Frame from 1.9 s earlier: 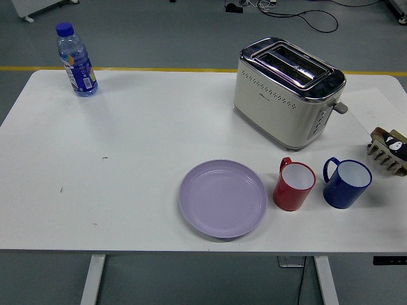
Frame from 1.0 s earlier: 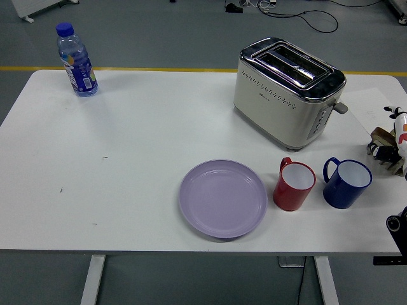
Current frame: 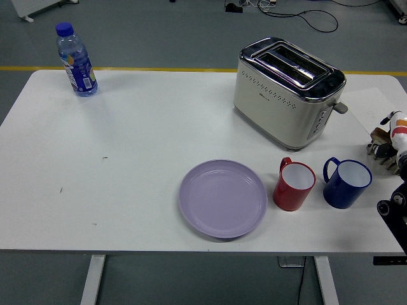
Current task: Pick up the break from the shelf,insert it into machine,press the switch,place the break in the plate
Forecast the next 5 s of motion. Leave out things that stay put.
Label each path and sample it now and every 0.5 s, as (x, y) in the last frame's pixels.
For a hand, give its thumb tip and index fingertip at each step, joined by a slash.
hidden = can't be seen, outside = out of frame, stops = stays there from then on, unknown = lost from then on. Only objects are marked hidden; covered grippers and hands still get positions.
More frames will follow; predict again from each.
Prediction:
slice of bread: (389, 147) (389, 147) (390, 139) (401, 118) (406, 66) (368, 37) (326, 29) (304, 37) (301, 44) (298, 49) (292, 55)
five-fingered robot hand: (376, 146)/(382, 123) (381, 140)/(381, 129) (391, 126)/(390, 116) (404, 104)/(404, 95) outside outside (325, 4)/(329, 2) (301, 12)/(306, 7) (299, 20)/(301, 14) (295, 27)/(295, 20) (288, 35)/(286, 26)

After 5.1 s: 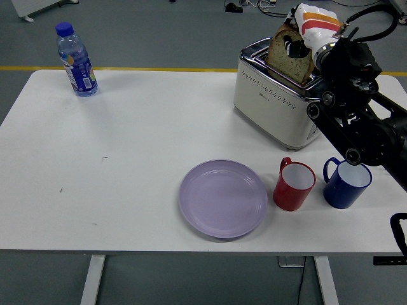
slice of bread: (291, 56) (285, 65) (283, 69) (285, 68) (285, 68) (285, 68) (285, 70) (283, 76) (284, 74) (285, 69) (285, 69)
grey toaster lever: hidden hidden hidden (341, 108) (341, 108) (341, 108) (340, 110) (336, 117) (338, 113) (340, 109) (340, 109)
five-fingered robot hand: (287, 37)/(284, 27) (287, 42)/(288, 5) (305, 40)/(315, 8) (365, 66)/(361, 49) (366, 98)/(357, 89) (358, 106)/(348, 98) (350, 115)/(341, 107) (345, 123)/(336, 115) (353, 116)/(345, 110) (376, 93)/(372, 79) (344, 72)/(372, 36)

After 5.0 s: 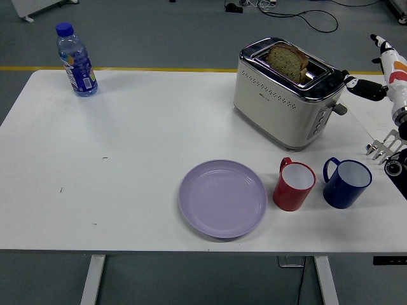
slice of bread: (285, 69) (285, 69) (285, 69) (285, 69) (285, 69) (285, 69) (285, 69) (285, 67) (283, 57) (283, 28) (275, 15)
five-fingered robot hand: (344, 72)/(372, 36) (303, 46)/(324, 11) (274, 52)/(287, 20) (268, 64)/(279, 34) (277, 62)/(286, 39) (281, 60)/(289, 42) (281, 60)/(288, 44) (286, 57)/(289, 44) (282, 42)/(285, 31) (280, 12)/(286, 6) (279, 9)/(285, 4)

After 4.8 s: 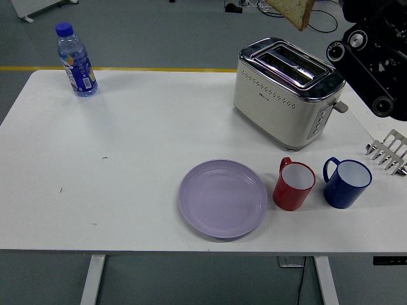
slice of bread: (292, 0) (251, 39) (228, 113) (220, 173) (216, 189) (213, 188) (215, 189) (218, 191) stops
five-fingered robot hand: (293, 0)/(299, 0) (259, 21)/(263, 10) (238, 89)/(242, 74) (228, 149)/(232, 136) (223, 166)/(227, 154) (222, 166)/(225, 154) (222, 164)/(223, 147) (221, 159)/(218, 133) (250, 97)/(242, 72) (301, 20)/(286, 4) outside

